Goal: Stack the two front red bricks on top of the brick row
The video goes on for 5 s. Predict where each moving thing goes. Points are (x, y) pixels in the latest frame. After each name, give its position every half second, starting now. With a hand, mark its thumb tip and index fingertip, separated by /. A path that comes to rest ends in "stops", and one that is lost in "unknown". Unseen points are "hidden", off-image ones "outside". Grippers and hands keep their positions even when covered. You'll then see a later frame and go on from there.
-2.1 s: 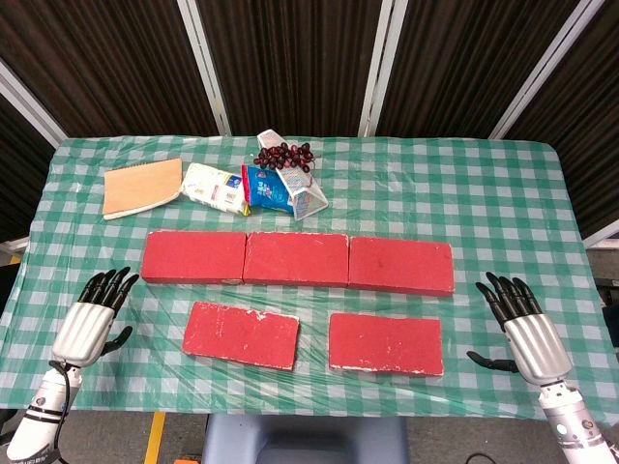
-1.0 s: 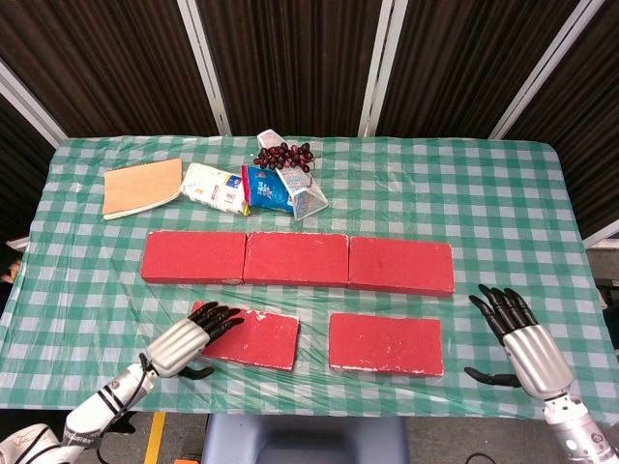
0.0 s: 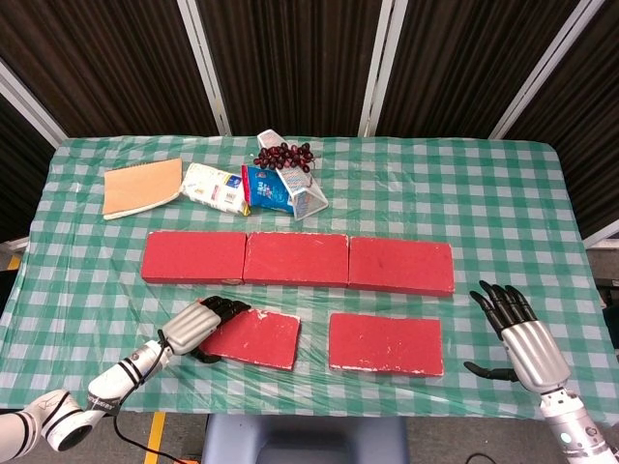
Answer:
chipped red brick: (243, 335) (249, 327) (243, 271) (249, 247) (252, 251) stops
left robot hand: (221, 358)/(251, 306) (223, 351)/(251, 298) (223, 300)/(242, 242) (231, 273)/(250, 218) (236, 276)/(256, 221) (237, 276)/(256, 222) (236, 276)/(256, 223) (234, 276)/(254, 224) (234, 277)/(254, 226) (233, 280)/(254, 228) (222, 280)/(244, 225)
right robot hand: (464, 363)/(470, 292) (465, 363)/(471, 292) (465, 361)/(471, 289) (466, 354)/(475, 283) (466, 352)/(475, 282) (467, 351)/(476, 281) (467, 351)/(477, 281) (467, 350)/(477, 281) (468, 350)/(479, 280) (469, 350)/(480, 280) (461, 355)/(469, 284)

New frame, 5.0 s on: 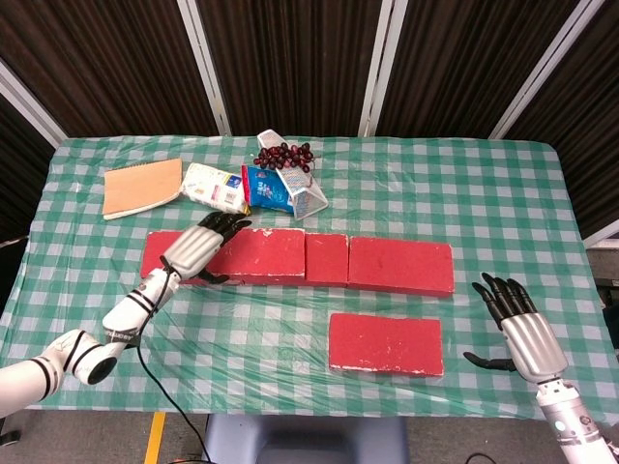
chipped red brick: (385, 344) (385, 344) (385, 344) (387, 344) (391, 318) (387, 271) (378, 244) (372, 254) (368, 257) stops
left robot hand: (228, 276)/(251, 222) (156, 316)/(167, 260) (135, 332)/(141, 276) stops
right robot hand: (464, 354)/(473, 283) (422, 370)/(421, 302) (394, 378)/(388, 314) (390, 374)/(383, 314) (395, 348)/(390, 288) (391, 300)/(388, 241) (382, 270)/(377, 215) (375, 279)/(371, 226) (370, 281)/(366, 228) (368, 281)/(364, 226) (374, 282)/(368, 222)

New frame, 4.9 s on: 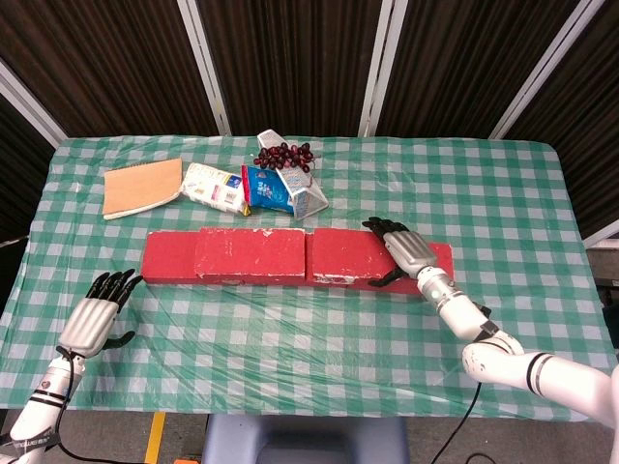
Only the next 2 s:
right robot hand: (368, 282)/(362, 223) (410, 281)/(407, 215) (446, 296)/(443, 253) (427, 299)/(422, 257) (416, 300)/(413, 257)

